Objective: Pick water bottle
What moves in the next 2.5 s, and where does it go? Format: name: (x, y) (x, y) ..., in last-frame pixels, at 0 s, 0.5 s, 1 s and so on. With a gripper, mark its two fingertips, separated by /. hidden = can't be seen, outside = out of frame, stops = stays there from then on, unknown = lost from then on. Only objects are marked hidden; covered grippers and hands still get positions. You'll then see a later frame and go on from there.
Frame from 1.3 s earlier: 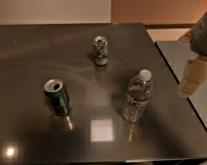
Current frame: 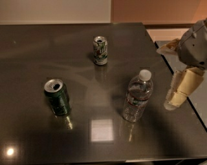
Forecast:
clear plastic water bottle: (137, 96) (137, 96) (137, 96) (138, 96) (138, 96) (141, 85)
robot gripper: (168, 108)/(157, 51) (159, 115)/(148, 56) (150, 121)/(138, 62) (142, 111)/(134, 71) (134, 102)/(130, 81) (136, 90)/(133, 71)

